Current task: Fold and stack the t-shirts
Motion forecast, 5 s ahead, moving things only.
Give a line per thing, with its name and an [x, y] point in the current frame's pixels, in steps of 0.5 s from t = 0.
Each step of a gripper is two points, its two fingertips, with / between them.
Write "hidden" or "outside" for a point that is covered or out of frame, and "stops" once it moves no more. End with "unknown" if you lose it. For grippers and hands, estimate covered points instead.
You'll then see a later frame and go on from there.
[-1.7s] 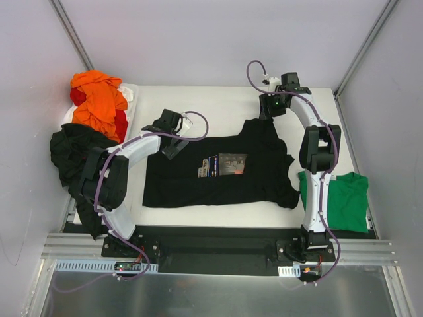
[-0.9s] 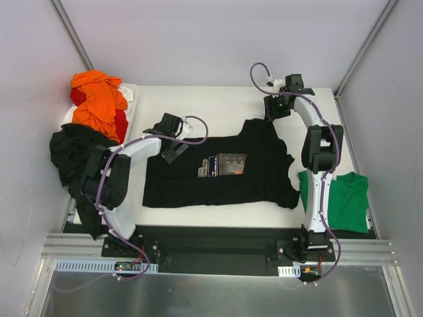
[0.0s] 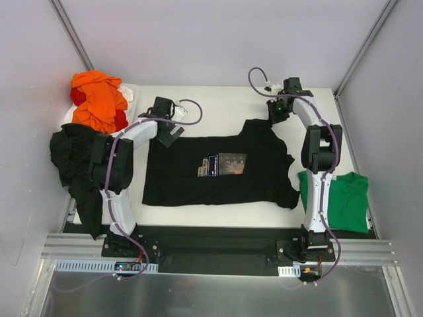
black t-shirt with graphic print: [225, 168] [225, 168] [225, 168] [223, 168] [221, 169] [221, 171] [221, 174] [222, 177] [223, 181] stops
robot's left gripper: [151, 127]/[166, 142] [149, 133]/[166, 143] [159, 139]/[165, 143] [162, 142]/[162, 142] [158, 142]/[158, 143] [160, 146]/[160, 146] [156, 153]/[157, 153] [153, 156]/[154, 156] [153, 167]/[154, 167] [147, 173]/[155, 181] [145, 169]/[159, 181]
robot's right gripper: [269, 124]/[269, 124] [267, 131]/[267, 131] [267, 132]/[267, 132] [269, 132]/[269, 132] [272, 128]/[272, 128] [274, 143]/[274, 142] [277, 151]/[277, 151] [280, 155]/[280, 155] [281, 170]/[282, 169] [281, 180]/[282, 179] [276, 185]/[284, 177]

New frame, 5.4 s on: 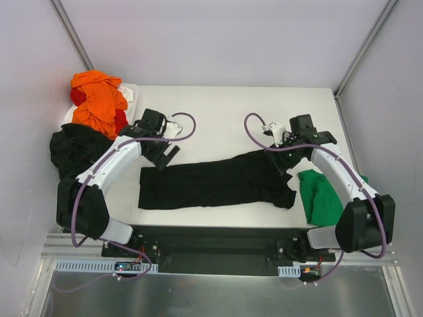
robot's left gripper: [148, 152]/[164, 166] [155, 163]/[170, 176] [155, 168]/[170, 181] [154, 167]/[169, 180] [153, 168]/[169, 180] [153, 168]/[168, 181] [153, 168]/[168, 181] [151, 166]/[167, 179] [149, 157]/[166, 172] [150, 158]/[167, 172] [150, 161]/[166, 175]
robot's right gripper: [273, 171]/[283, 163] [267, 162]/[277, 154] [260, 161]/[269, 154] [259, 168]/[266, 161] [260, 170]/[260, 170] [266, 186]/[266, 186] [265, 208]/[268, 201] [261, 205]/[269, 190] [258, 187]/[268, 170] [260, 189]/[270, 173] [261, 199]/[271, 183]

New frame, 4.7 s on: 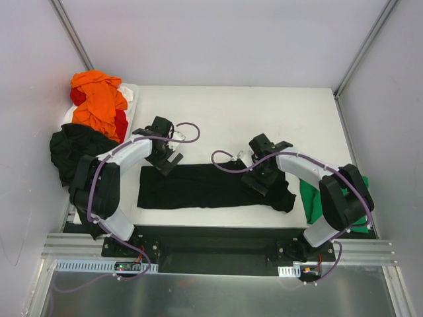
black t-shirt with graphic print: [220, 186] [219, 187] [219, 186] [219, 183] [219, 182] [218, 176] [217, 167] [219, 154] [223, 148] [226, 150] [225, 154]
robot's left gripper: [150, 160]/[166, 174] [150, 161]/[166, 175] [152, 155]/[168, 171] [152, 178]/[166, 195] [155, 180]/[168, 195] [154, 178]/[169, 193] [158, 177]/[173, 192] [167, 170]/[181, 184] [181, 167]/[192, 183] [194, 178]/[201, 197] [190, 182]/[198, 202]
robot's right gripper: [260, 194]/[270, 178] [261, 200]/[271, 183] [260, 197]/[270, 181] [260, 192]/[270, 177] [260, 192]/[270, 177] [259, 184]/[270, 170] [257, 161]/[269, 148] [258, 144]/[270, 131] [257, 131]/[269, 117] [257, 131]/[268, 116] [255, 131]/[266, 116]

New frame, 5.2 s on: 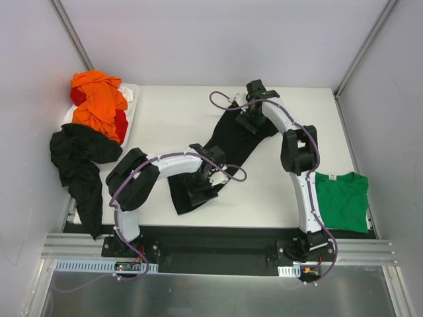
black t-shirt with graphic print: [223, 157] [219, 160] [221, 163] [223, 166] [225, 170] [226, 165] [227, 161] [229, 158] stops
robot's left gripper: [184, 188]/[192, 207] [178, 196]/[186, 216] [189, 208]/[194, 225] [201, 213]/[205, 226] [205, 214]/[209, 225] [212, 211]/[216, 221] [214, 212]/[218, 220] [217, 210]/[222, 218] [219, 204]/[223, 213] [207, 183]/[213, 201] [168, 138]/[184, 151]
robot's right gripper: [255, 132]/[266, 117] [255, 132]/[266, 117] [255, 132]/[266, 117] [253, 129]/[264, 113] [249, 124]/[257, 107] [248, 117]/[253, 98] [243, 112]/[246, 93] [240, 111]/[243, 93] [241, 113]/[243, 94] [252, 110]/[260, 90] [258, 159]/[268, 137]

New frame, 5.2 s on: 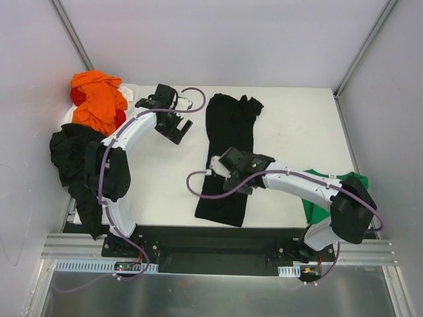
robot's left gripper: [163, 130]/[180, 143] [153, 131]/[171, 142] [151, 131]/[169, 142] [152, 132]/[170, 143] [151, 134]/[169, 145] [152, 134]/[169, 146] stops
robot's right gripper: [247, 184]/[252, 161] [233, 203]/[233, 180] [225, 223]/[219, 200] [224, 227]/[217, 204] [225, 228]/[218, 205] [225, 226]/[220, 204] [226, 226]/[220, 204] [228, 216]/[222, 194] [228, 216]/[222, 194] [227, 215]/[224, 200] [226, 207]/[226, 206]

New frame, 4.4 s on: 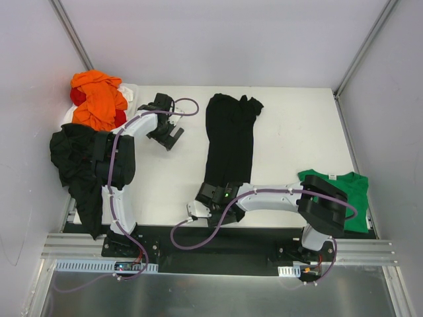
black t-shirt with graphic print: [229, 158] [229, 158] [228, 162] [228, 162] [229, 155] [230, 149] [230, 147] stops
robot's right gripper: [228, 216]/[223, 199] [226, 206]/[226, 206] [223, 220]/[223, 219] [224, 212]/[224, 212] [227, 191]/[227, 190] [234, 168]/[234, 167] [234, 155]/[234, 155] [235, 152]/[235, 152] [236, 155]/[238, 142] [236, 155]/[238, 140] [233, 165]/[235, 151]

